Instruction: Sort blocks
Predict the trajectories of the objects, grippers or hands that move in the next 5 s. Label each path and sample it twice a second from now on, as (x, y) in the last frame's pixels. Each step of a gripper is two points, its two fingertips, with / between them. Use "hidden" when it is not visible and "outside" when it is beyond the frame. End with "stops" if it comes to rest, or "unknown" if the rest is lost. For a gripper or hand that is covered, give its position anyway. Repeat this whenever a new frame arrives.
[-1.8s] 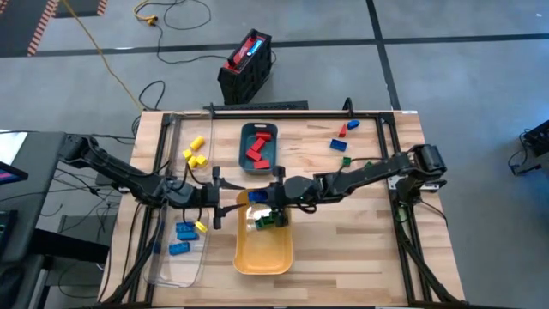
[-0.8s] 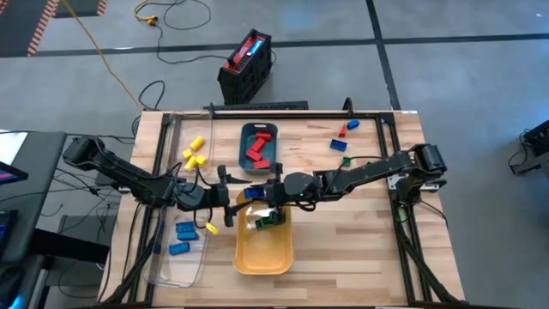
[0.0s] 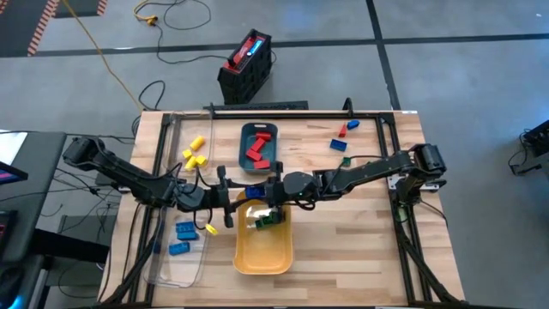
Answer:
dark blue block: (255, 192) (242, 191) (211, 206) (186, 223) (185, 226) hidden hidden (180, 221) stops
robot's left gripper: (253, 185)/(254, 194) (241, 185)/(242, 194) (213, 197)/(213, 206) (183, 217)/(184, 226) (176, 221)/(179, 234) (182, 218)/(185, 234) (191, 209)/(193, 225) (230, 179)/(233, 195) (242, 171)/(245, 187) stops
robot's right gripper: (254, 200)/(253, 191) (266, 200)/(265, 183) (270, 196)/(271, 179) (278, 198)/(279, 181) (277, 196)/(278, 180) (279, 194)/(280, 178) (282, 188)/(284, 172) (287, 163)/(291, 146) (317, 143)/(324, 129) (331, 141)/(339, 130) (336, 152)/(339, 139)

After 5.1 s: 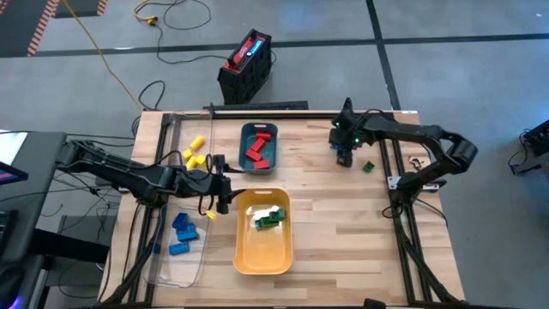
blue rectangular block: (338, 145) (338, 145) (337, 146) hidden (289, 164) (274, 177) (258, 191) (258, 189) (257, 187) hidden hidden
robot's left gripper: (245, 172)/(246, 188) (245, 172)/(246, 188) (245, 173)/(245, 188) (244, 173)/(245, 189) (248, 176)/(249, 192) (253, 179)/(254, 197) (256, 179)/(257, 196) (257, 180)/(258, 194) (255, 183)/(255, 192) (212, 211)/(210, 219) (187, 222)/(188, 230)
robot's right gripper: (337, 154)/(340, 142) (338, 151)/(342, 138) (337, 152)/(340, 143) (322, 146)/(323, 142) (285, 179)/(285, 173) (268, 192)/(267, 187) (259, 194)/(259, 188) (258, 195)/(257, 186) (259, 197)/(258, 185) (272, 195)/(272, 178) (274, 182)/(276, 165)

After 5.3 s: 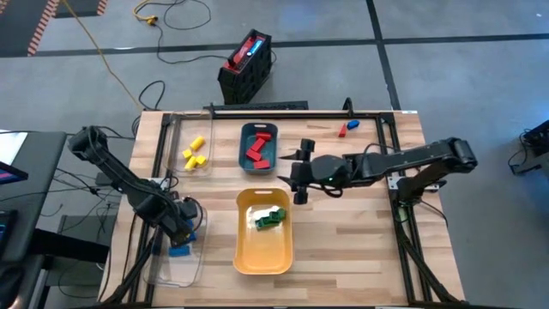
green studded block: hidden hidden hidden hidden hidden hidden hidden hidden (281, 199) (259, 220) (257, 214)
robot's left gripper: (184, 218)/(186, 229) (193, 213)/(195, 229) (225, 194)/(225, 212) (240, 186)/(240, 204) (242, 186)/(241, 205) (241, 182)/(241, 200) (240, 181)/(241, 199) (239, 183)/(240, 201) stops
robot's right gripper: (277, 177)/(280, 159) (298, 165)/(302, 148) (321, 153)/(328, 140) (328, 166)/(334, 152) (343, 169)/(346, 156) (345, 168)/(347, 155) (348, 168)/(349, 158) (326, 166)/(327, 161) (286, 203)/(285, 198) (273, 220)/(271, 214) (273, 218)/(269, 205)

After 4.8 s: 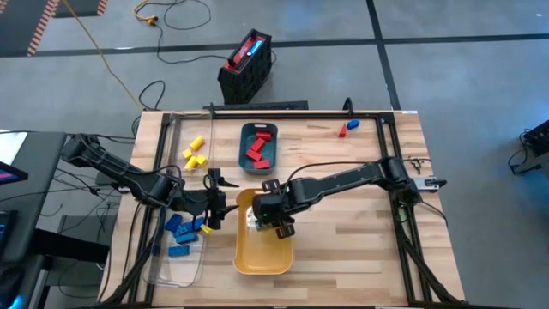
red triangular block: (342, 131) (342, 131) hidden (342, 131) (342, 131) (342, 131) (342, 132) (342, 133) (285, 149) (267, 154) (256, 157)
robot's right gripper: (271, 219)/(268, 208) (281, 196)/(278, 182) (325, 133)/(334, 124) (336, 131)/(346, 126) (337, 133)/(347, 129) (337, 132)/(347, 128) (336, 134)/(344, 131) (341, 147)/(343, 145) (307, 151)/(309, 149) (272, 152)/(273, 149) (261, 161)/(262, 157)

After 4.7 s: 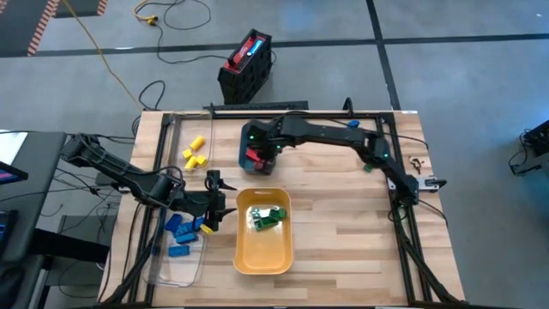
robot's right gripper: (262, 155)/(263, 152) (260, 162)/(261, 156) (259, 159)/(263, 146) (292, 140)/(299, 127) (337, 138)/(347, 129) (341, 142)/(348, 131) (351, 160)/(361, 152) (348, 163)/(358, 155) (363, 165)/(373, 157) (366, 167)/(376, 160) (356, 173)/(365, 166)

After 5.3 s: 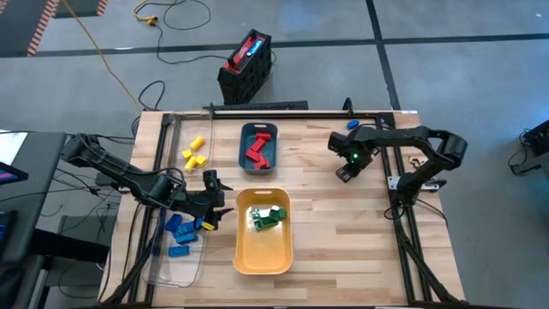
green cube: hidden hidden (295, 185) (276, 206) (260, 222) hidden hidden hidden hidden hidden (264, 214)
robot's left gripper: (233, 190)/(234, 208) (233, 190)/(233, 208) (233, 189)/(234, 207) (234, 194)/(234, 212) (233, 194)/(233, 212) (245, 192)/(245, 211) (250, 183)/(256, 202) (253, 189)/(259, 207) stops
robot's right gripper: (354, 174)/(361, 168) (341, 166)/(343, 163) (295, 187)/(296, 183) (269, 214)/(269, 209) (268, 219)/(267, 209) (263, 218)/(263, 201) (257, 206)/(259, 189) (257, 210)/(260, 193) stops

